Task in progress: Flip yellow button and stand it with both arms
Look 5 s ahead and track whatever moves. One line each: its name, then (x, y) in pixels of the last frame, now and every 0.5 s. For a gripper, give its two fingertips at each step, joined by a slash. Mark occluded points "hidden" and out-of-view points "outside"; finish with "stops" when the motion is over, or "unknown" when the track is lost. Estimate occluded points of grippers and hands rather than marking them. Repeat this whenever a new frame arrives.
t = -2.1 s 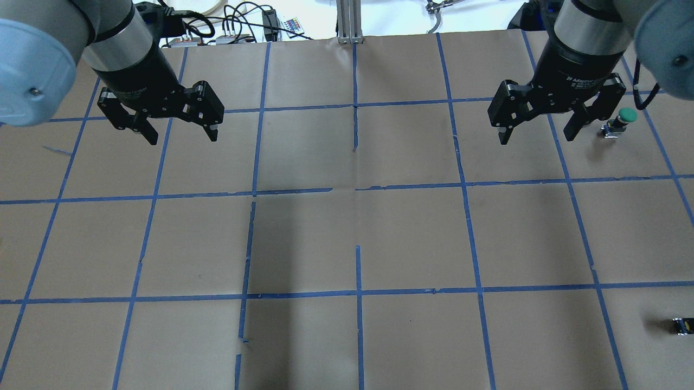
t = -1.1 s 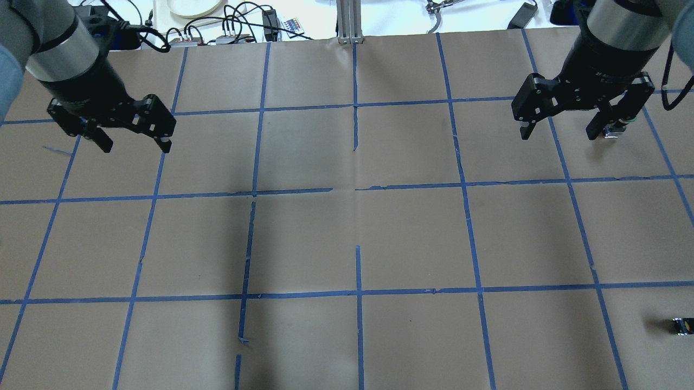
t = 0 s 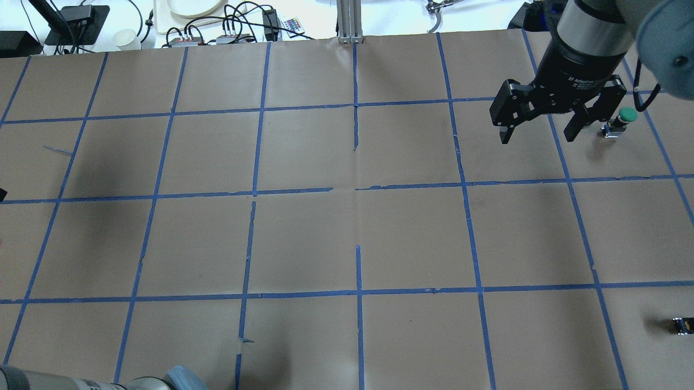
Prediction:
yellow push button: hidden hidden hidden hidden hidden hidden (0, 235) (57, 187) (155, 147) (234, 115) (281, 100)
robot's left gripper: outside outside outside outside outside outside outside (34, 183)/(43, 184) (142, 143)/(149, 139) (226, 120)/(228, 109) (298, 101)/(299, 83)
robot's right gripper: (506, 140)/(566, 138) (506, 141)/(566, 139) (506, 142)/(565, 140) (506, 143)/(565, 141) (505, 143)/(565, 141) (505, 143)/(564, 141) (504, 145)/(562, 141) (487, 134)/(540, 141) (484, 80)/(520, 121) (477, 33)/(489, 89) (462, 28)/(468, 83)

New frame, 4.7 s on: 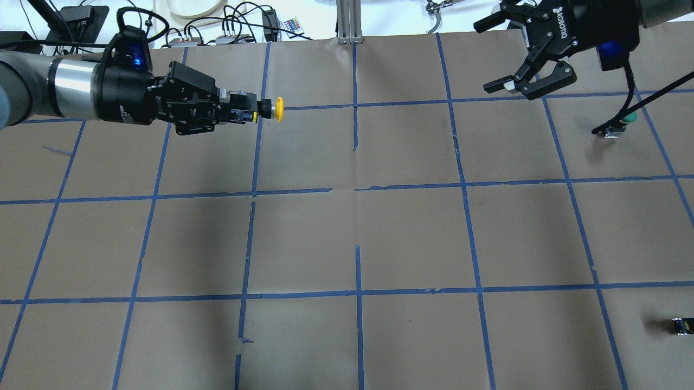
yellow push button: (252, 108) (295, 96) (338, 84) (360, 79) (362, 80) (362, 80) (362, 80) (363, 80) (365, 78) (405, 77) (490, 99)
robot's left gripper: (248, 112)/(250, 99) (315, 95)/(316, 76) (340, 86)/(341, 65) (349, 89)/(350, 69) (349, 89)/(351, 68) (349, 90)/(351, 69) (350, 91)/(352, 70) (350, 92)/(352, 72) (348, 97)/(351, 67) (320, 122)/(333, 70) (248, 150)/(281, 123)
robot's right gripper: (474, 32)/(483, 87) (456, 26)/(461, 81) (428, 37)/(436, 95) (396, 51)/(407, 112) (383, 57)/(395, 116) (378, 50)/(388, 108) (376, 55)/(384, 105) (373, 67)/(377, 97) (374, 68)/(378, 94) (401, 56)/(405, 82) (498, 98)/(510, 122)

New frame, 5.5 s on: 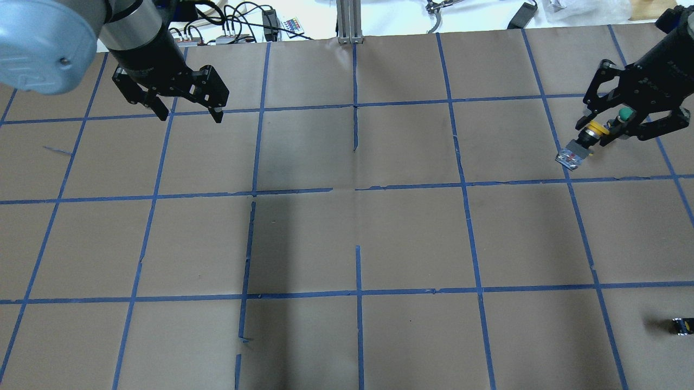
yellow push button: (582, 145) (635, 159) (648, 181) (646, 189) (641, 194) (637, 202) (640, 206) stops
robot's left gripper: (168, 116)/(218, 116) (174, 136)/(227, 132) (161, 144)/(214, 141) stops
robot's right gripper: (580, 127)/(601, 141) (636, 143)/(658, 149) (648, 171)/(670, 171) (651, 180)/(671, 179) (644, 188)/(664, 185) (637, 197)/(656, 194) (639, 199)/(669, 196) (643, 195)/(687, 191) (678, 166)/outside (642, 132)/outside (529, 135)/(589, 136)

